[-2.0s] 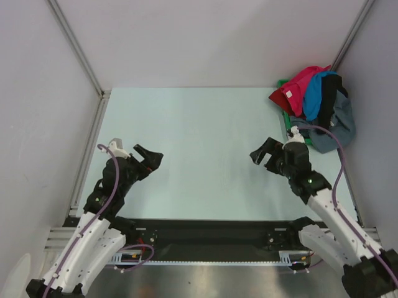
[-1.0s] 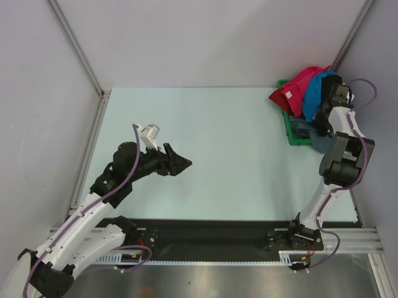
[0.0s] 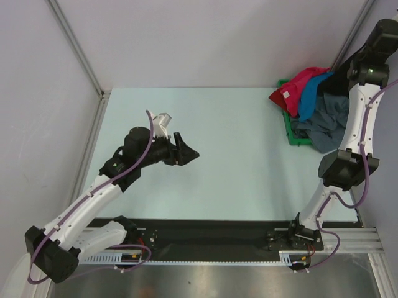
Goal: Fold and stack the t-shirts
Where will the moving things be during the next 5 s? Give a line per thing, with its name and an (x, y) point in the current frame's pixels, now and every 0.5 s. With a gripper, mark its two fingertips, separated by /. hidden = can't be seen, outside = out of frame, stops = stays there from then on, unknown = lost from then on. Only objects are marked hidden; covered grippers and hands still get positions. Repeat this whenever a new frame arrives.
black t-shirt: (340, 82) (346, 70) (327, 50) (300, 73) (248, 134) (233, 171) (229, 177) (229, 177) (200, 148) (156, 102) (161, 108)
robot's left gripper: (187, 153)/(199, 154) (186, 147)/(199, 148) (186, 141)/(200, 141) (171, 137)/(186, 138) (149, 134)/(166, 137) (176, 147)/(193, 146) (180, 156)/(191, 152) (187, 149)/(187, 149) (152, 91)/(152, 91) (67, 77)/(67, 77) (122, 91)/(122, 91)
robot's right gripper: (385, 41)/(385, 41) outside outside outside (254, 57)/(254, 57) (240, 165)/(240, 165) (260, 165)/(260, 165) (261, 165)/(262, 166) (228, 124)/(228, 124) (200, 38)/(200, 38) (205, 71)/(206, 71)

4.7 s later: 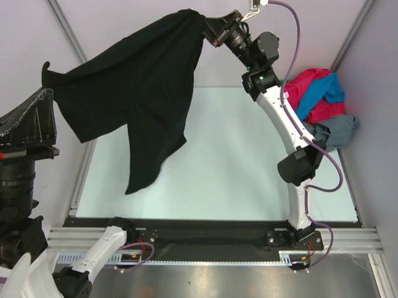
black t-shirt: (138, 84) (182, 128) (211, 159) (215, 167) (215, 167) (212, 159) (205, 140) (205, 135) stops
robot's left gripper: (48, 82)/(48, 82) (196, 123)/(196, 123) (256, 206)/(256, 206) (201, 143)/(219, 151) (163, 139)/(180, 139) (170, 140)/(170, 140) (156, 101)/(156, 101) (131, 119)/(146, 114) (142, 167)/(152, 163) (145, 167)/(152, 165) (140, 156)/(140, 156)
robot's right gripper: (194, 20)/(194, 20) (236, 108)/(236, 108) (269, 133)/(270, 133) (266, 125)/(283, 128) (256, 132)/(274, 135) (257, 138)/(269, 140) (252, 104)/(256, 105) (257, 119)/(276, 120) (260, 160)/(280, 164) stops

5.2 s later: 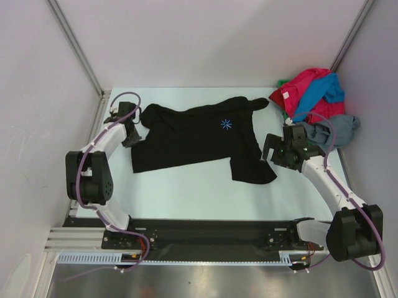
black t-shirt: (202, 137) (202, 137) (202, 137) (202, 137) (202, 137) (202, 137) (202, 137) (204, 134) (213, 115) (204, 114) (179, 163)
robot's left gripper: (130, 146)/(132, 145) (123, 170)/(133, 163) (131, 178)/(138, 171) (130, 175)/(137, 169) (132, 172)/(136, 169) (135, 168)/(135, 168) (137, 163)/(137, 163) (137, 161)/(137, 161) (117, 104)/(117, 104) (58, 57)/(58, 57) outside
robot's right gripper: (261, 158)/(280, 164) (259, 164)/(277, 170) (260, 163)/(279, 170) (261, 165)/(279, 172) (264, 164)/(282, 173) (273, 171)/(289, 182) (270, 175)/(281, 184) (274, 174)/(274, 174) (298, 94)/(298, 94) (376, 45)/(376, 45) outside

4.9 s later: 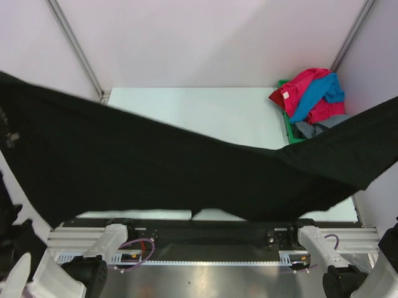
black t-shirt: (177, 165) (189, 156) (199, 148) (194, 147) (191, 150) (189, 154) stops
robot's left gripper: outside (116, 84)/(116, 84) (142, 93)/(142, 93) (142, 77)/(142, 77) (141, 87)/(141, 87) (137, 89)/(137, 89) (134, 92)/(134, 92) (134, 97)/(134, 97) (130, 106)/(133, 103) (130, 102)/(133, 99) (134, 107)/(135, 104)
robot's right gripper: outside (302, 41)/(302, 41) (273, 83)/(273, 83) (264, 93)/(264, 93) (261, 107)/(261, 107) (254, 121)/(254, 121) (252, 128)/(252, 128) (251, 133)/(251, 133) (250, 138)/(250, 138) stops

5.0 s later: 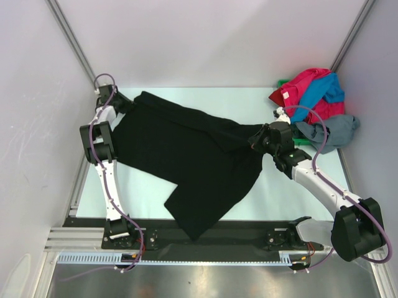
robot's left gripper: (133, 107)/(135, 104) (135, 104)/(136, 104) (137, 104)/(137, 104) (134, 99)/(134, 99) (133, 98)/(133, 98) (132, 105)/(132, 105) (129, 114)/(134, 108) (190, 152)/(198, 147) (211, 152)/(218, 147) (215, 153)/(223, 148) (220, 149)/(221, 149)
robot's right gripper: (250, 139)/(250, 139) (250, 140)/(250, 140) (252, 140)/(252, 140) (253, 140)/(253, 140) (253, 142)/(253, 142) (249, 150)/(249, 150) (247, 151)/(247, 151) (244, 144)/(244, 144) (244, 141)/(244, 141) stops

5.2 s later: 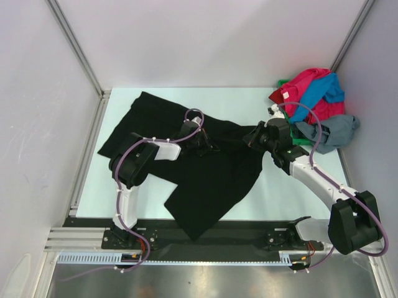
robot's left gripper: (219, 149)/(219, 149) (222, 158)/(234, 157) (223, 152)/(241, 152) (215, 150)/(230, 151) (219, 149)/(230, 150) (211, 155)/(221, 152) (222, 150)/(226, 146) (225, 150)/(230, 144) (231, 145)/(235, 141) (230, 143)/(234, 140) (226, 147)/(231, 142)
robot's right gripper: (245, 138)/(245, 138) (245, 138)/(245, 138) (246, 136)/(246, 136) (248, 135)/(248, 135) (248, 135)/(248, 135) (248, 131)/(248, 131) (247, 127)/(247, 127) (248, 127)/(248, 127) (248, 126)/(248, 126) (248, 126)/(248, 126) (246, 133)/(246, 133)

